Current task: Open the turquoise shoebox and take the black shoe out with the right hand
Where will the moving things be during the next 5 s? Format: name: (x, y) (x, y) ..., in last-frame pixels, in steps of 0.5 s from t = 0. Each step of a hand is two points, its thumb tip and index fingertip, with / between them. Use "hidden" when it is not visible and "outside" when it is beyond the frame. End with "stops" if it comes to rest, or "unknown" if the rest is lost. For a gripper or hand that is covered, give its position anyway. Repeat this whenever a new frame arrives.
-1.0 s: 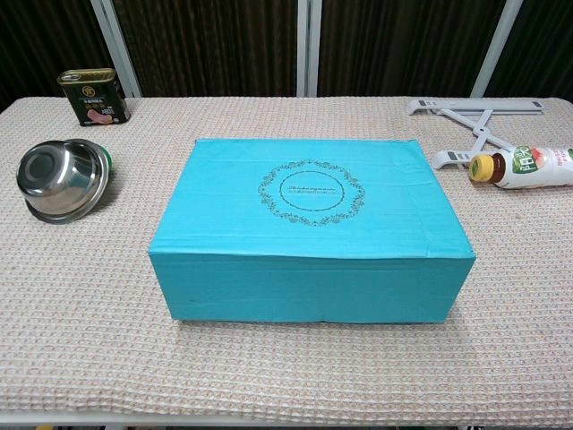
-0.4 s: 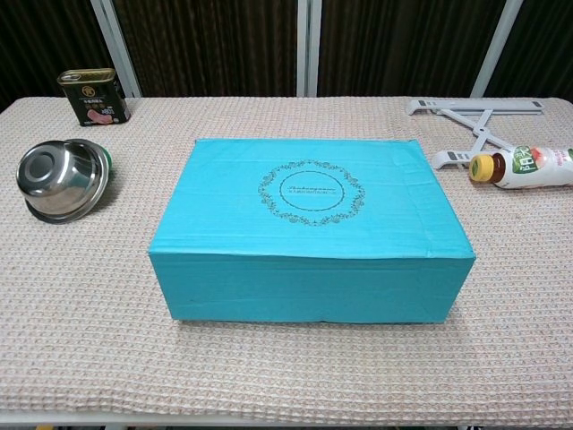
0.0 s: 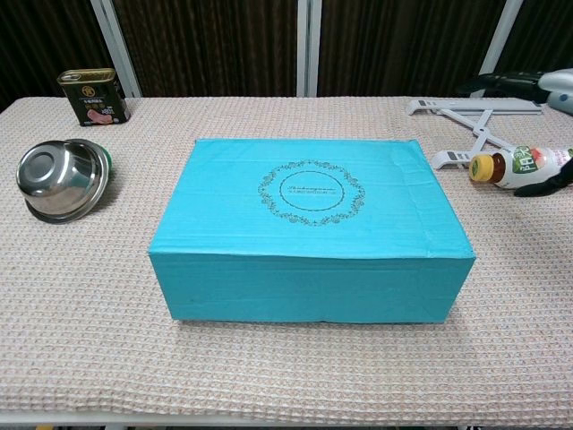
turquoise shoebox: (311, 229) (311, 229) (285, 231) (289, 204) (295, 172) (299, 177) (300, 198) (301, 204) stops
black shoe: hidden hidden hidden hidden (272, 219) (274, 217) (276, 214) (277, 214) (278, 214) (279, 215) (316, 135)
right robot hand: (515, 193)/(458, 90) (450, 211)/(383, 114) (433, 204)/(373, 159) (420, 157)/(381, 129) (387, 107)/(385, 89) (368, 68)/(378, 64) (342, 21)/(361, 44) (352, 56)/(376, 12) (333, 195)/(277, 127) (303, 227)/(250, 185) (328, 144)/(288, 112)

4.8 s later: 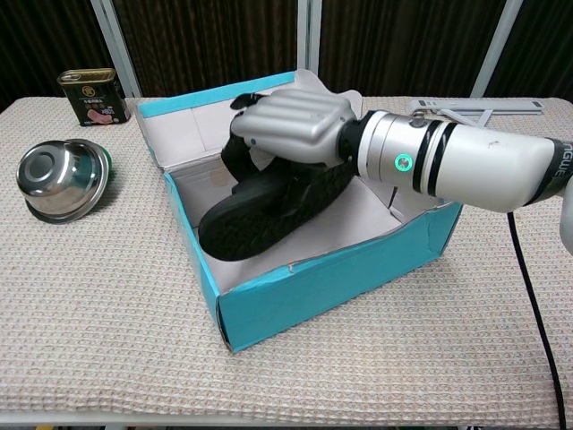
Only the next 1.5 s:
black shoe: (277, 202) (374, 34) (495, 80) (433, 122)
right robot hand: (285, 212)/(245, 184) (394, 40)/(351, 4) (501, 82)/(464, 45) (468, 120)/(419, 49)

